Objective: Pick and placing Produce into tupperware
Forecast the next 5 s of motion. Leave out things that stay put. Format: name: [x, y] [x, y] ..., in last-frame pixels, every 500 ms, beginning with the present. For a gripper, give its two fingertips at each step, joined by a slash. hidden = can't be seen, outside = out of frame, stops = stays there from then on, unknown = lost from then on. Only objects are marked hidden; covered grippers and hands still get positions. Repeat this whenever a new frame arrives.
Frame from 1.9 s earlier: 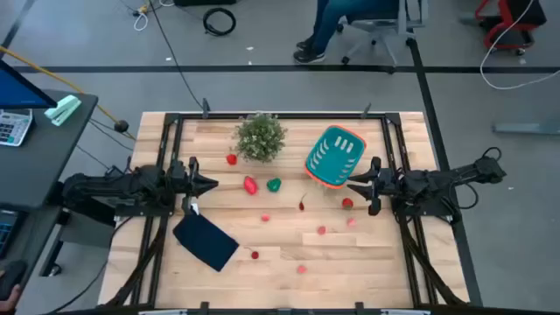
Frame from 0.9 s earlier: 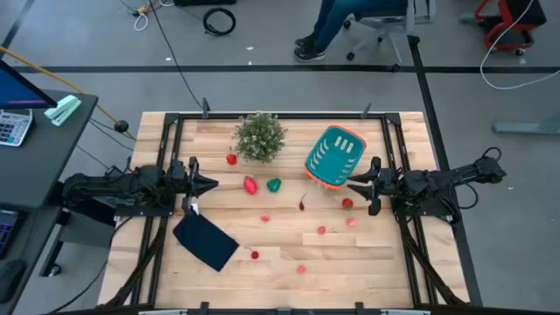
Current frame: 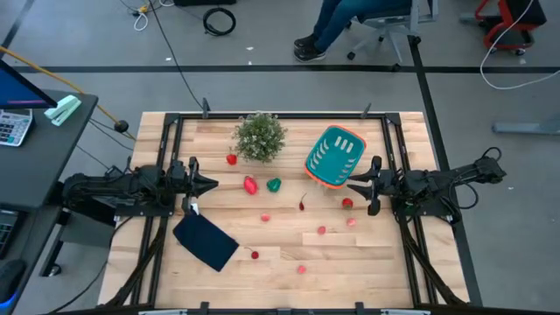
robot's left gripper: [219, 183]/[219, 185] [219, 183]/[218, 185] [215, 164]/[215, 168] [196, 141]/[198, 150] [196, 129]/[201, 137] [204, 129]/[211, 136] [205, 135]/[213, 141] [211, 144]/[218, 150] [223, 149]/[229, 155] [225, 150]/[232, 156] [222, 145]/[228, 150]
robot's right gripper: [347, 185]/[348, 178] [348, 182]/[349, 175] [355, 166]/[357, 159] [363, 154]/[365, 147] [345, 139]/[349, 133] [340, 138]/[345, 132] [341, 140]/[345, 134] stops

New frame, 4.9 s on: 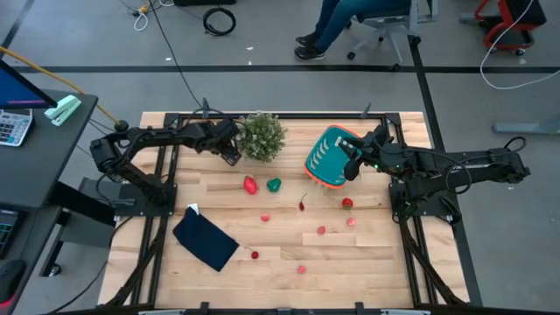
pink-red toy fruit: [250, 185] [250, 185] [250, 185] [250, 185] [250, 185] [251, 186] hidden hidden [257, 192] [258, 195] [259, 197]
robot's left gripper: [223, 144]/[230, 150] [214, 151]/[220, 156] [222, 151]/[227, 158] [236, 158]/[240, 166] [240, 171]/[243, 178] [240, 188]/[238, 198] [246, 182]/[239, 193] [252, 176]/[246, 188] [255, 179]/[248, 190] [256, 185]/[249, 195] [261, 186]/[253, 196]

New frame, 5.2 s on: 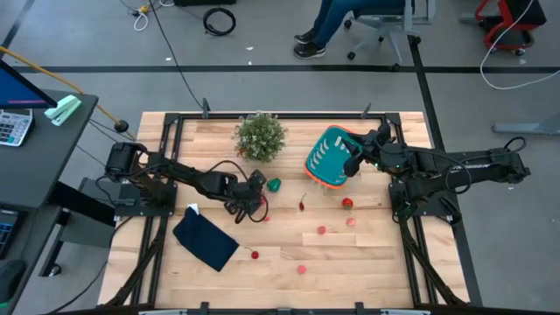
pink-red toy fruit: [260, 198] [262, 196] [266, 201] [268, 200] [269, 200] [270, 199] [270, 199] [270, 199] [279, 196] [296, 167] [310, 137]
robot's left gripper: [262, 188]/[254, 196] [264, 189]/[255, 198] [268, 194]/[260, 203] [269, 193]/[262, 203] [271, 195]/[265, 206] [274, 194]/[268, 206] [273, 193]/[267, 205] [273, 193]/[268, 205] [279, 196]/[275, 208] [301, 158]/[301, 173] [312, 128]/[315, 144]

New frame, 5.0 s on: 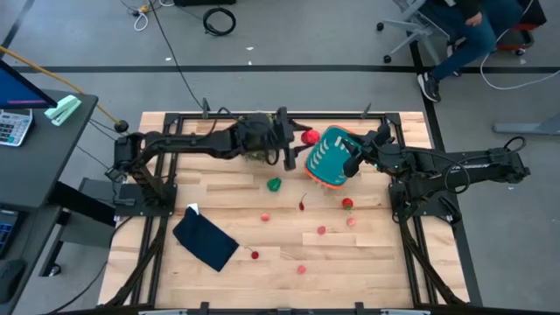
pink-red toy fruit: [310, 137] [312, 128] [331, 132] [330, 149] [329, 166] [329, 166] [327, 168] [326, 173] [322, 174] [318, 173] [315, 172]
robot's left gripper: [312, 128]/[315, 144] [315, 120]/[318, 135] [333, 127]/[336, 140] [334, 148]/[334, 162] [332, 159]/[331, 172] [332, 158]/[331, 171] [326, 163]/[324, 176] [331, 165]/[328, 178] [328, 166]/[325, 179] [330, 165]/[328, 178] [313, 163]/[311, 175]

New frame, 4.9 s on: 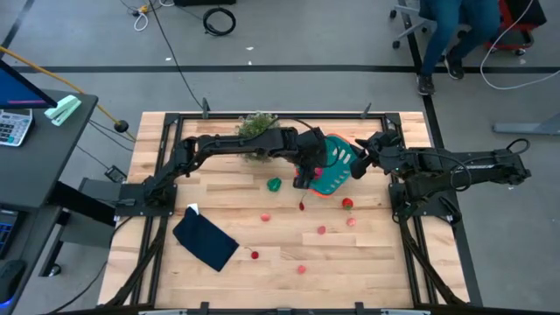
red strawberry with green top: [347, 203] [347, 203] [347, 203] [347, 203] [347, 203] [347, 203] [347, 203] [347, 203] [347, 203] [338, 194] [332, 178]
robot's left gripper: [319, 162]/[317, 175] [293, 156]/[291, 167] [263, 146]/[263, 157] stops
robot's right gripper: [350, 145]/[355, 141] [341, 172]/[343, 166] [343, 216]/[344, 211] [346, 228]/[347, 223] [352, 219]/[354, 214] [351, 216]/[353, 211] [349, 213]/[351, 207] [349, 213]/[351, 207] [349, 209]/[350, 207] [344, 201]/[344, 201] [339, 176]/[339, 176]

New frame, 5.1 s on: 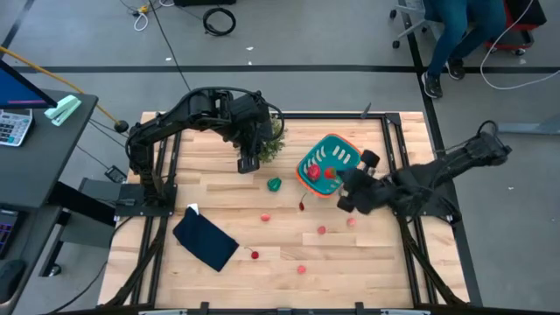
robot's left gripper: [263, 146]/[264, 153] [263, 146]/[264, 153] [263, 146]/[264, 153] [263, 146]/[264, 153] [261, 145]/[261, 152] [244, 166]/[247, 179] [238, 174]/[240, 184] [237, 162]/[241, 170] [242, 156]/[246, 163] [246, 152]/[250, 159] [246, 158]/[246, 159]
robot's right gripper: [337, 172]/[337, 171] [334, 164]/[334, 164] [334, 163]/[334, 163] [329, 161]/[330, 159] stops

